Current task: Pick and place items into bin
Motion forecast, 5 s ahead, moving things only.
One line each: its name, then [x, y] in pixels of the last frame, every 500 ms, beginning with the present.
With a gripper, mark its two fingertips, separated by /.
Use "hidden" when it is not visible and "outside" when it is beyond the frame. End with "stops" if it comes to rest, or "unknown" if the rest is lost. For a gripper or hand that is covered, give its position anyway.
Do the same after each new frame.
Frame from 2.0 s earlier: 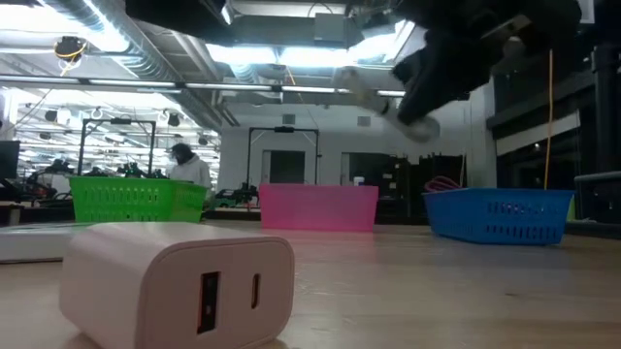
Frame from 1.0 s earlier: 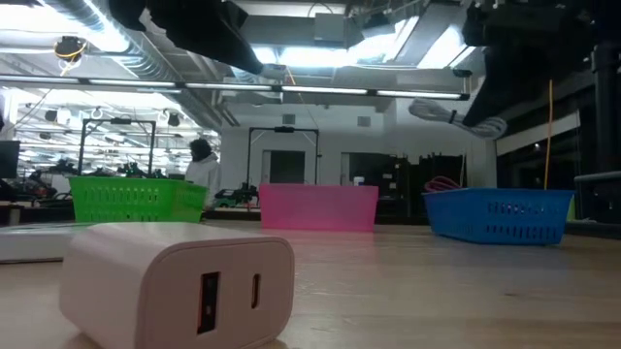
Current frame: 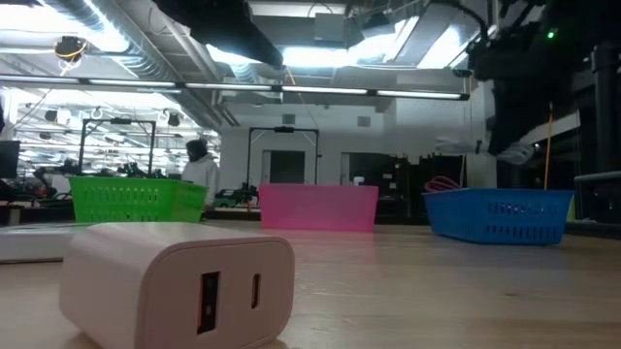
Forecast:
coiled white cable: [484, 149] [486, 170] [487, 191] [488, 196] [492, 208] stops
robot's left gripper: [282, 63]/[282, 63] [282, 63]/[282, 63] [281, 63]/[281, 63] [280, 63]/[280, 63] [277, 67]/[277, 67] [277, 65]/[277, 65] [232, 47]/[232, 47] [106, 104]/[106, 103] [23, 158]/[22, 158] [27, 190]/[27, 190] [41, 209]/[40, 209]
robot's right gripper: [495, 153]/[495, 153] [497, 185]/[497, 185] [500, 201]/[500, 201] [500, 203]/[504, 201] [463, 152]/[468, 151] [404, 74]/[402, 77] [370, 56]/[364, 61] [309, 42]/[305, 49] [259, 106]/[255, 103] [255, 116]/[250, 113] [255, 117]/[251, 114]

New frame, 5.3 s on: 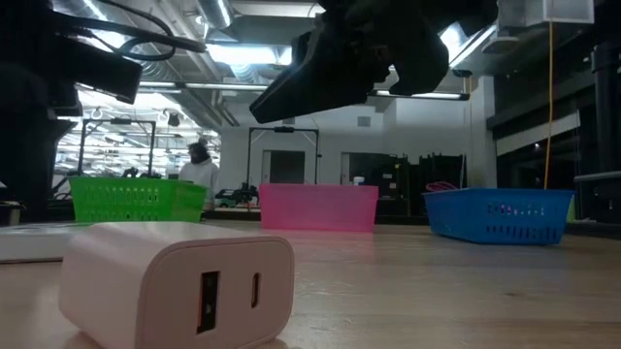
robot's left gripper: [41, 210]/[40, 210] [36, 225]/[36, 225] [33, 231]/[33, 231] [35, 224]/[35, 224] [39, 225]/[39, 225] [40, 225]/[39, 226] [50, 219]/[50, 219] [51, 222]/[51, 222] [42, 237]/[42, 237] [43, 238]/[43, 238] [43, 243]/[43, 243]
robot's right gripper: [257, 118]/[252, 115] [259, 114]/[253, 111] [258, 132]/[252, 128] [258, 139]/[252, 133] [259, 139]/[253, 134] [259, 140]/[253, 134] [259, 140]/[253, 135] [259, 140]/[253, 135] [259, 140]/[254, 135] [260, 133]/[253, 128] [236, 174]/[228, 160]

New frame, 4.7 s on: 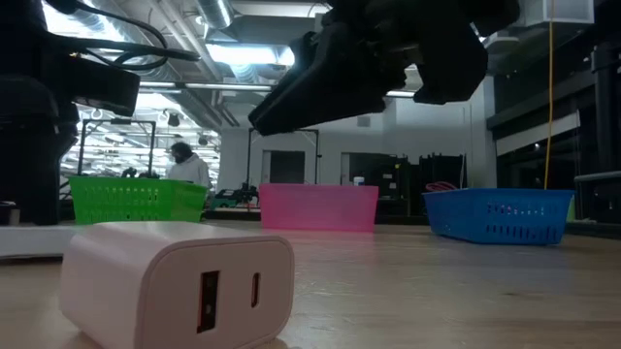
flat white box: [78, 239] [78, 239] [78, 239] [78, 239] [80, 238] [80, 239] [82, 239] [83, 240] [89, 240] [99, 238] [125, 227]
robot's left gripper: [43, 238]/[43, 239] [43, 244]/[43, 244] [48, 246]/[48, 246] [55, 246]/[55, 246] [61, 246]/[61, 246] [61, 246]/[61, 246] [66, 246]/[66, 246] [65, 246]/[65, 246] [64, 246]/[64, 246] stops
robot's right gripper: [259, 131]/[252, 127] [234, 176]/[226, 163] [199, 257]/[189, 231] [186, 251]/[176, 224] [168, 259]/[159, 230] [173, 264]/[163, 234] [153, 280]/[143, 246] [183, 293]/[171, 260] [201, 307]/[188, 274] [203, 301]/[192, 271] [186, 256]/[176, 229]

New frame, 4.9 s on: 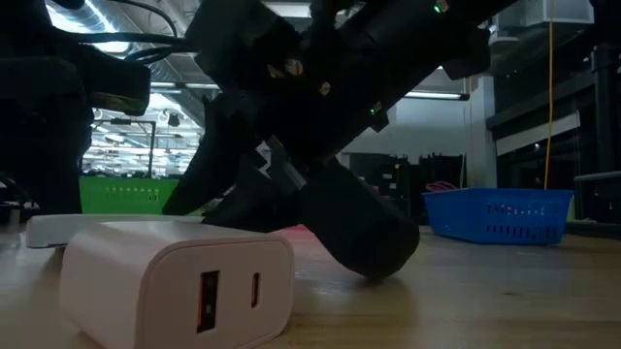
flat white box: [122, 231] [138, 212] [180, 169] [223, 126] [266, 82] [284, 112] [301, 142] [319, 173] [316, 181] [314, 189] [315, 193]
robot's left gripper: [63, 249]/[63, 249] [51, 253]/[51, 253] [52, 253]/[52, 253] [62, 203]/[62, 203] [102, 178]/[102, 178] [149, 157]/[149, 157] [174, 155]/[174, 155] [186, 157]/[186, 158] stops
robot's right gripper: [186, 261]/[176, 234] [194, 236]/[186, 211] [194, 229]/[190, 216] [230, 193]/[229, 191] [292, 99]/[291, 98] [332, 78]/[331, 78] [338, 114]/[338, 113] [336, 164]/[336, 163] [331, 178]/[329, 176] [335, 183]/[331, 176] [344, 181]/[341, 174]

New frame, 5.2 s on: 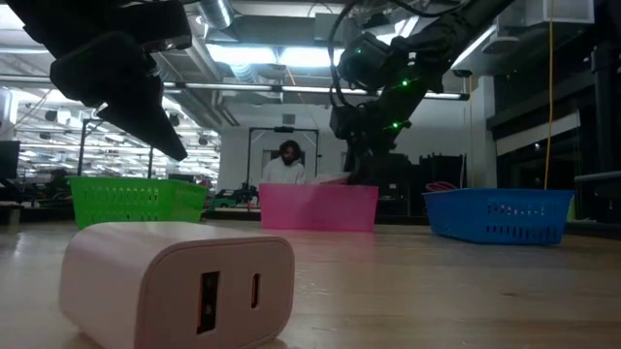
flat white box: [315, 193] [314, 191] [315, 206] stops
robot's left gripper: [184, 159]/[184, 159] [183, 160]/[183, 160] [182, 160]/[182, 160] [185, 158]/[185, 158] [218, 130]/[218, 130] [255, 76]/[241, 73] [263, 75]/[245, 76] [274, 63]/[243, 46] [255, 72]/[166, 27] [236, 152]/[78, 110] [238, 233]/[111, 248]
robot's right gripper: [346, 185]/[343, 178] [338, 173]/[336, 168] [348, 177]/[345, 172] [348, 99]/[347, 99] [381, 99]/[381, 98] [399, 79]/[399, 79] [405, 71]/[405, 71] [444, 96]/[444, 96] [452, 79]/[452, 79] [449, 71]/[449, 71] [438, 65]/[438, 65]

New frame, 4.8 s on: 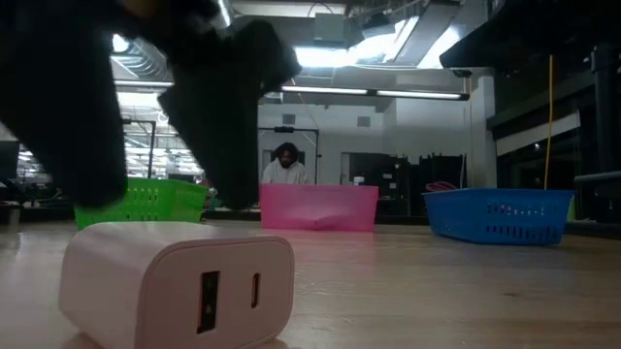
pale pink USB charger: [177, 288] [169, 287] [165, 287] [145, 265] [143, 182] [155, 94] [146, 109] [162, 130] [161, 162] [160, 179] [160, 182]
robot's left gripper: [245, 203]/[114, 198] [231, 264]/[95, 296] [225, 287]/[75, 333] [191, 287]/[76, 318] [184, 162]/[118, 165] [177, 101]/[125, 89] [152, 114]/[134, 107] [163, 136]/[159, 137] [159, 165]/[159, 168] [153, 186]/[152, 188] [152, 202]/[149, 207]
robot's right gripper: [441, 65]/[441, 65] [438, 66]/[438, 66] [438, 66]/[438, 66] [438, 66]/[438, 66] [439, 68]/[439, 68] [440, 69]/[440, 69] [439, 68]/[439, 68] [423, 78]/[423, 78] [417, 79]/[417, 79] stops

